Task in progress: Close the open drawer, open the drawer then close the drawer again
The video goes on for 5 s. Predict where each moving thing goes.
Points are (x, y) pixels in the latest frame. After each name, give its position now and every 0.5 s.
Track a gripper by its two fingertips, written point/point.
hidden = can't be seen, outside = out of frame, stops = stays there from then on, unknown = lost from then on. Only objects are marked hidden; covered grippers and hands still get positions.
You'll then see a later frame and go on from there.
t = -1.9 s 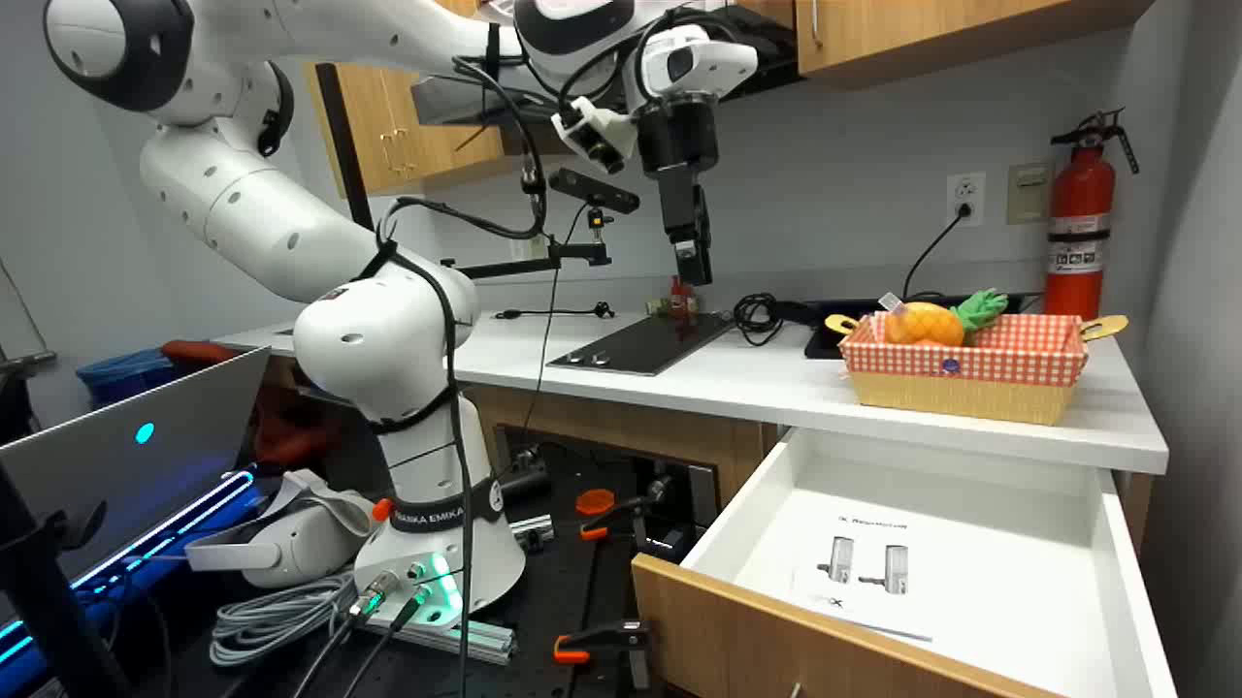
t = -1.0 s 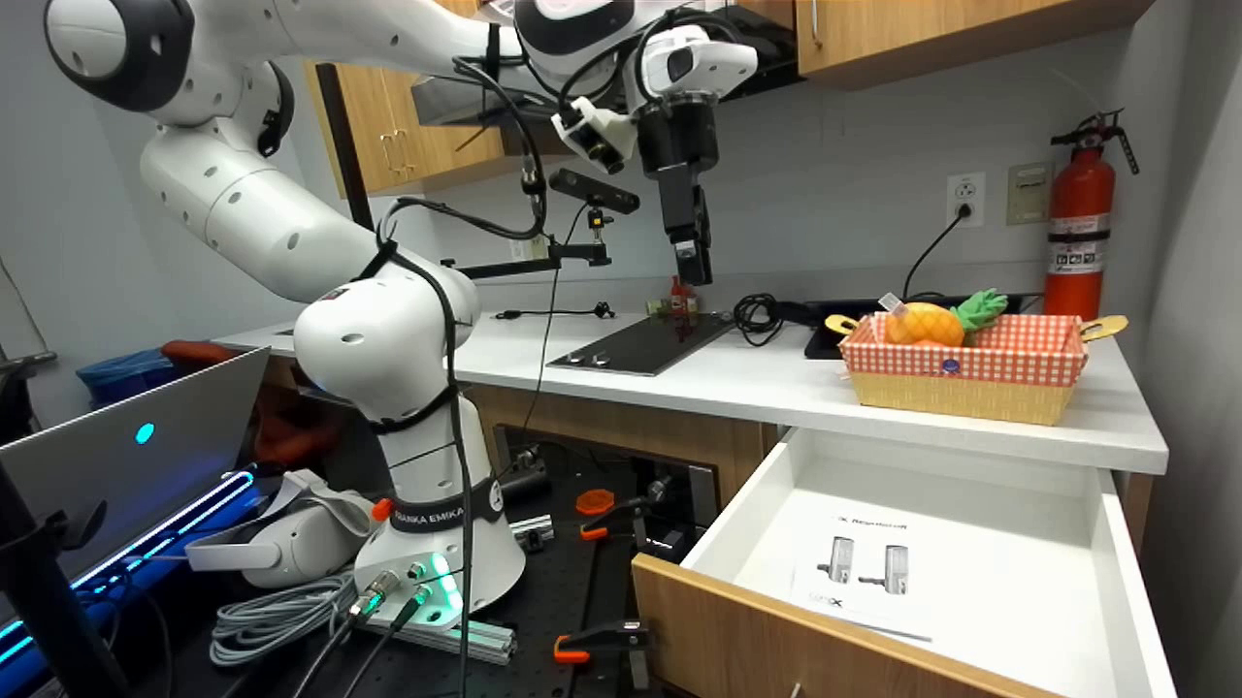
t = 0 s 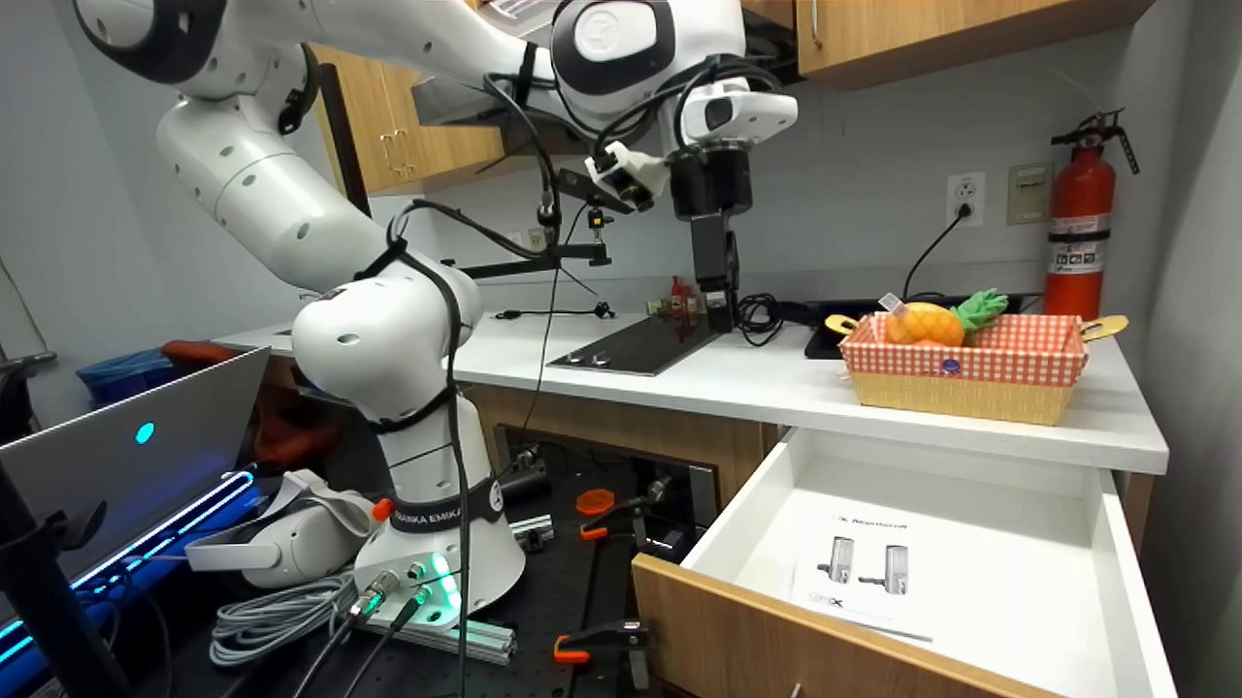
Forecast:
wooden drawer with white interior: (920, 586) (920, 586) (920, 586) (920, 586) (920, 586) (923, 580) (939, 562) (950, 530) (952, 524) stops
gripper: (724, 331)/(731, 327) (763, 445)/(778, 430) (773, 567)/(800, 541) (802, 679)/(820, 660) (821, 690)/(822, 690) (820, 668)/(820, 668) (827, 600)/(827, 599) (809, 509)/(809, 509) (823, 460)/(823, 460) (820, 464)/(820, 464) (789, 473)/(789, 473)

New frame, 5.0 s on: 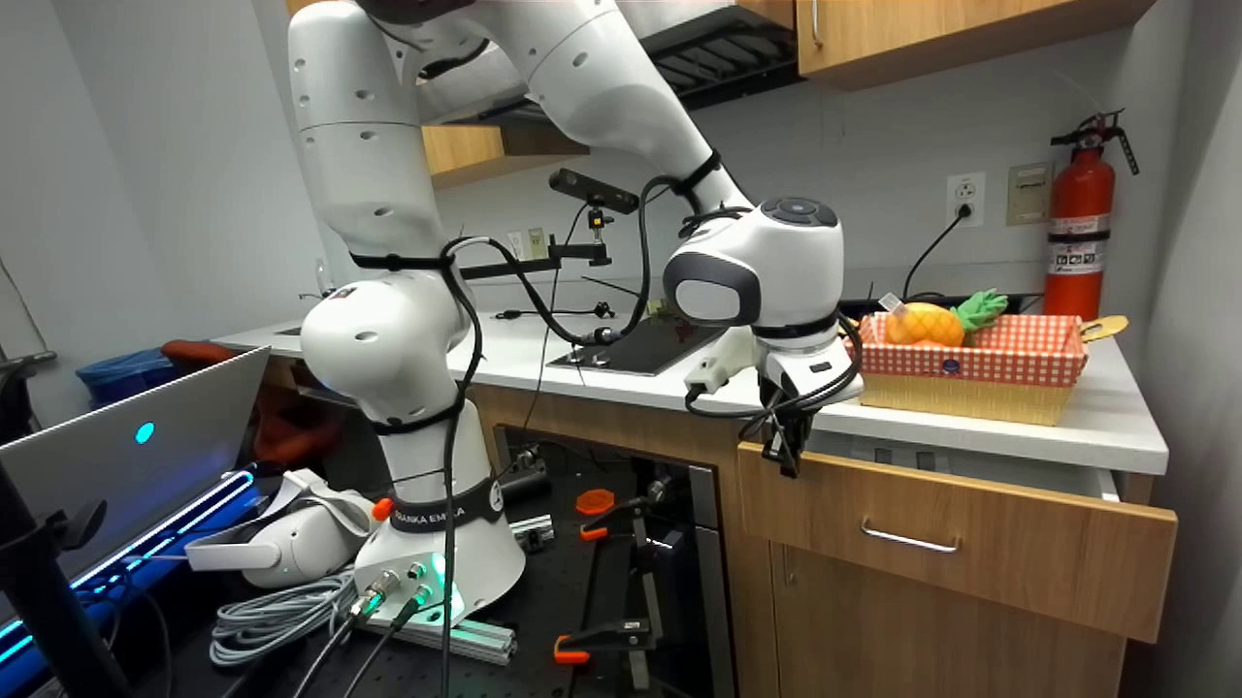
gripper: (789, 473)/(789, 473) (785, 454)/(785, 454) (783, 447)/(783, 447) (784, 458)/(784, 457) (775, 472)/(776, 472) (779, 464)/(779, 463) (781, 453)/(782, 453) (787, 445)/(788, 444) (793, 440)/(793, 439) (804, 435)/(804, 434) (823, 448)/(823, 448)

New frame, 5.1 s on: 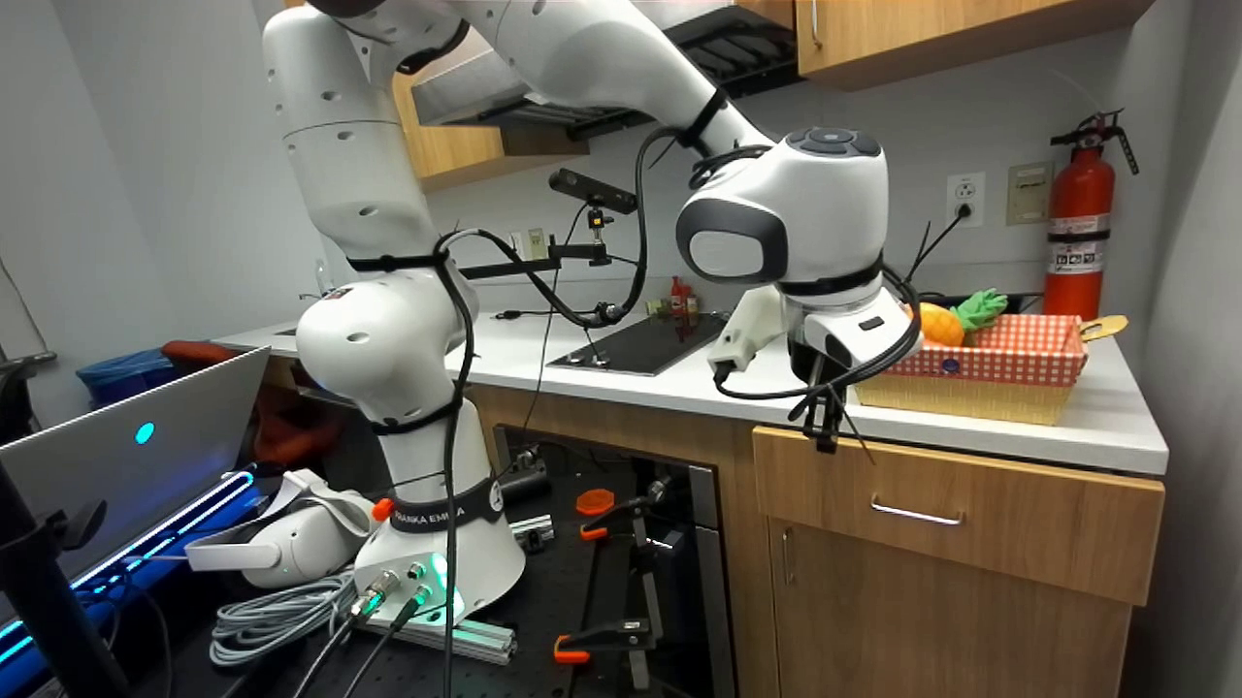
gripper: (826, 450)/(826, 449) (838, 460)/(840, 453) (834, 478)/(844, 440) (818, 504)/(834, 449) (818, 524)/(832, 472) (834, 533)/(846, 483) (867, 548)/(879, 497) (890, 551)/(903, 499) (884, 561)/(900, 510) stops

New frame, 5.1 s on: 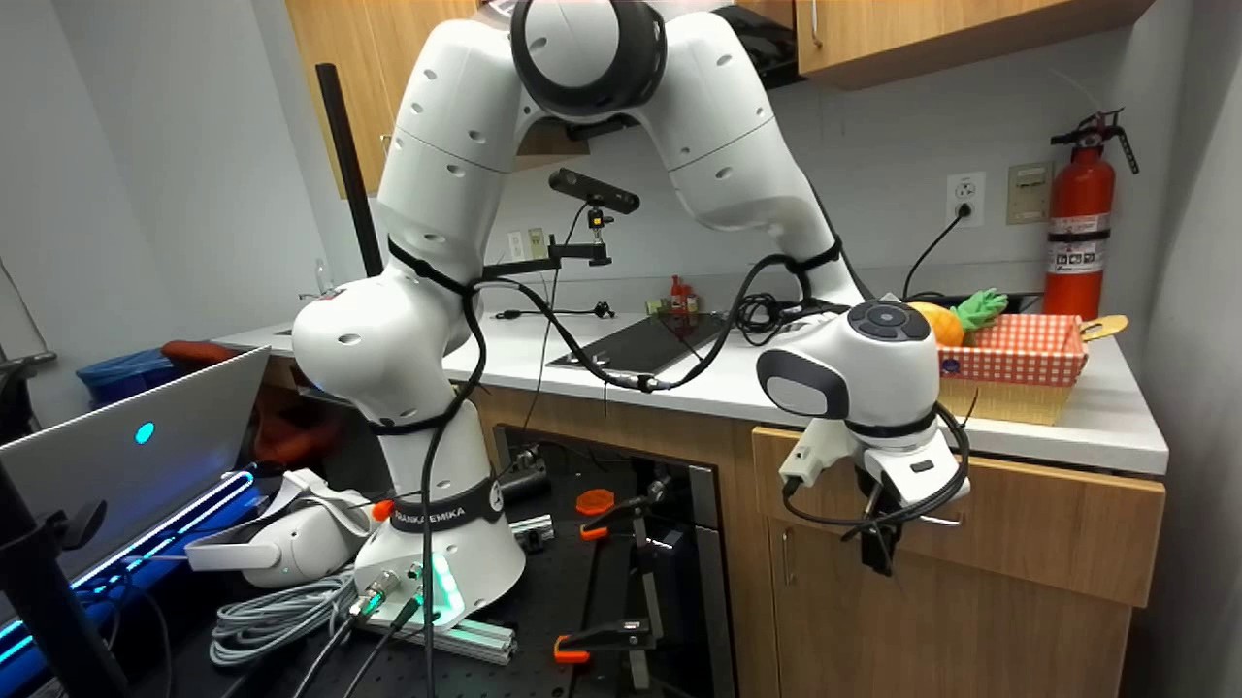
wooden drawer with white interior: (957, 496) (957, 505) (954, 520) (951, 529) (951, 529) (951, 529) (951, 529) (951, 529) (951, 529) (951, 535) (948, 550)
gripper: (882, 569)/(902, 519) (883, 586)/(901, 534) (878, 611)/(895, 554) (890, 614)/(911, 551) (929, 535)/(951, 467) (929, 482)/(943, 431) (894, 429)/(895, 419) (858, 427)/(858, 427) (852, 459)/(852, 459) (851, 489)/(851, 489) (869, 523)/(869, 523)

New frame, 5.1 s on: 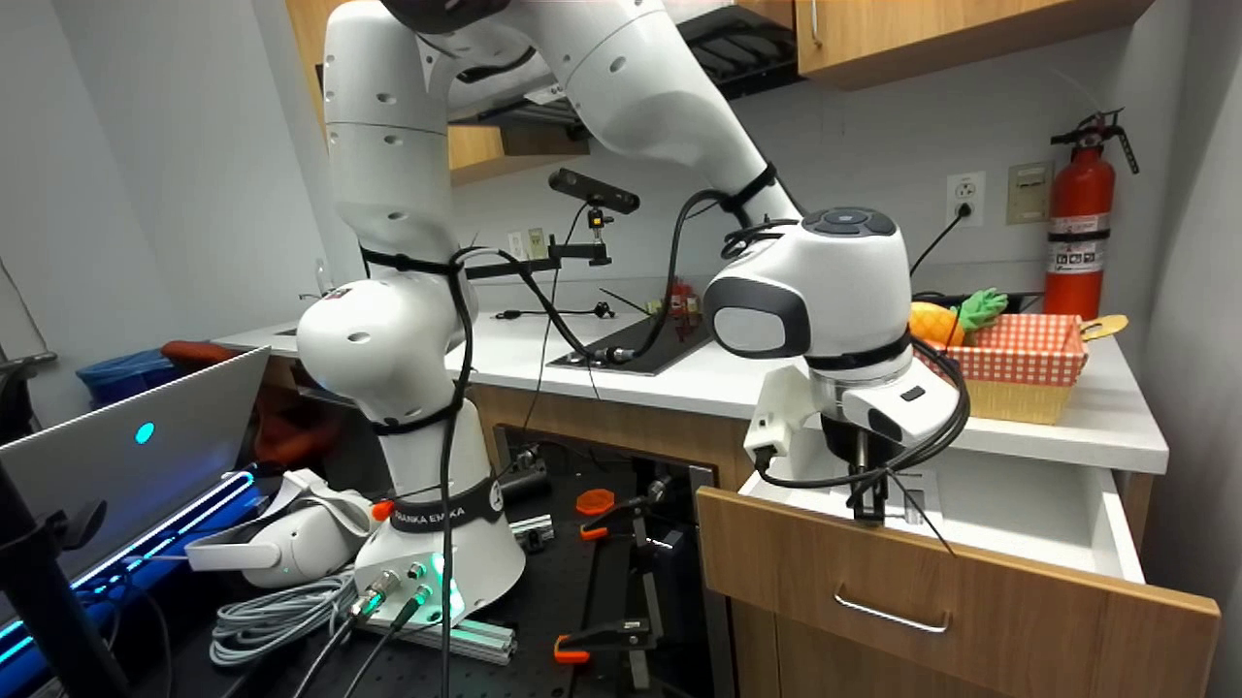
wooden drawer with white interior: (947, 553) (933, 571) (924, 580) (924, 580) (924, 580) (924, 580) (924, 580) (924, 580) (931, 569) (945, 549) (954, 517)
gripper: (872, 531)/(872, 530) (888, 595)/(888, 595) (907, 621)/(907, 620) (950, 578)/(950, 577) (938, 592)/(938, 591) (888, 643)/(888, 642) (821, 673)/(821, 672) (817, 657)/(817, 656) (824, 622)/(824, 621) (830, 547)/(830, 546) (823, 455)/(824, 455)

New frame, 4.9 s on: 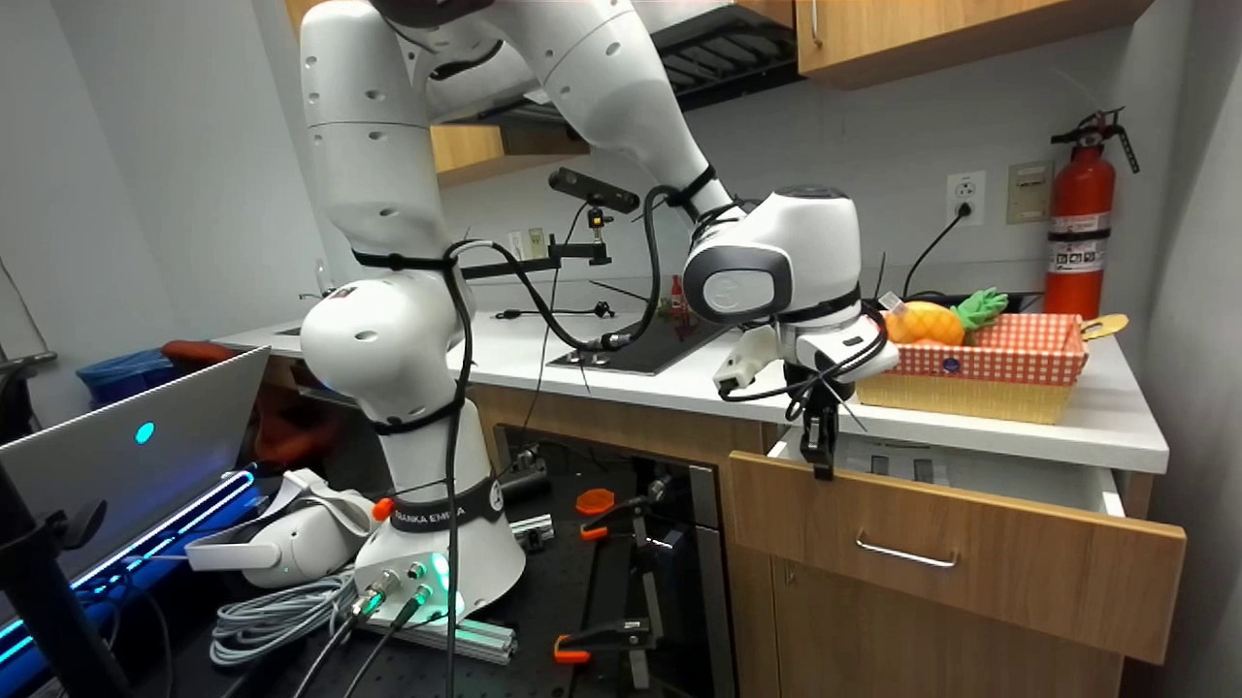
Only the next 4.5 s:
gripper: (824, 478)/(824, 478) (839, 432)/(839, 431) (876, 409)/(876, 408) (891, 393)/(892, 393) (892, 385)/(892, 384) (883, 383)/(883, 383) (868, 398)/(870, 369) (862, 404)/(865, 344) stops

